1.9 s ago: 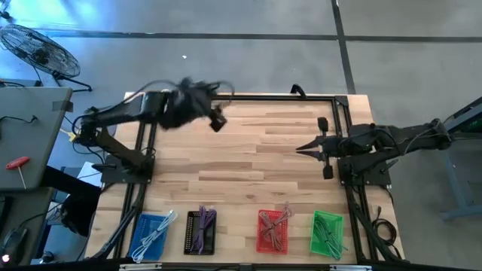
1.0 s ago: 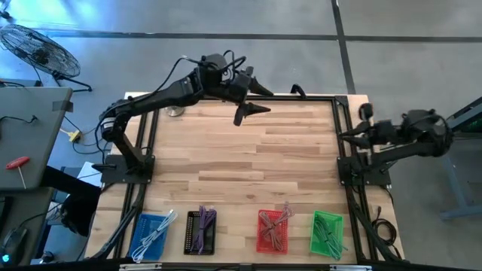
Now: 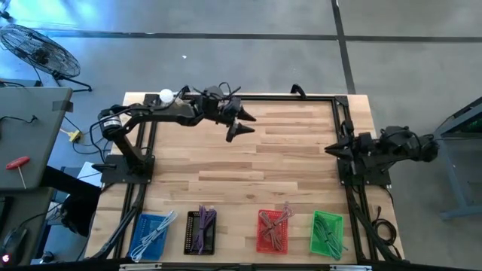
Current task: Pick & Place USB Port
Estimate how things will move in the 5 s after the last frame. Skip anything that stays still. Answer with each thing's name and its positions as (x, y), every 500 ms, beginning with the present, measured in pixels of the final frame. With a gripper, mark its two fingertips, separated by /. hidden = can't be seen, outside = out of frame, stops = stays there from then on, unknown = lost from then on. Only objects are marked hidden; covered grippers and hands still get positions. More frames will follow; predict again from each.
robot's left gripper: (256, 118)/(255, 128) (238, 131)/(237, 141) (211, 146)/(208, 155) (201, 150)/(197, 160) (199, 154)/(194, 164) (193, 158)/(186, 169) (187, 159)/(180, 171) (188, 156)/(183, 168) (190, 137)/(190, 145) (189, 136)/(190, 145) (191, 150)/(190, 160)
robot's right gripper: (324, 150)/(324, 149) (321, 152)/(321, 151) (321, 150)/(321, 149) (311, 148)/(311, 148) (303, 154)/(303, 154) (303, 148)/(303, 148) stops

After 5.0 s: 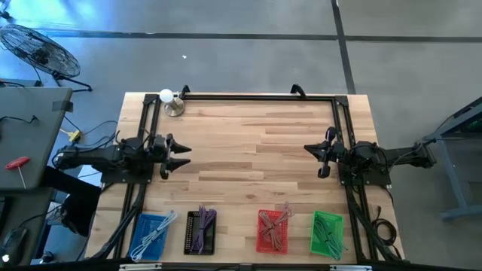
robot's left gripper: (191, 150)/(190, 160) (191, 152)/(190, 163) (191, 162)/(188, 171) (191, 163)/(189, 169) (189, 168)/(189, 168) stops

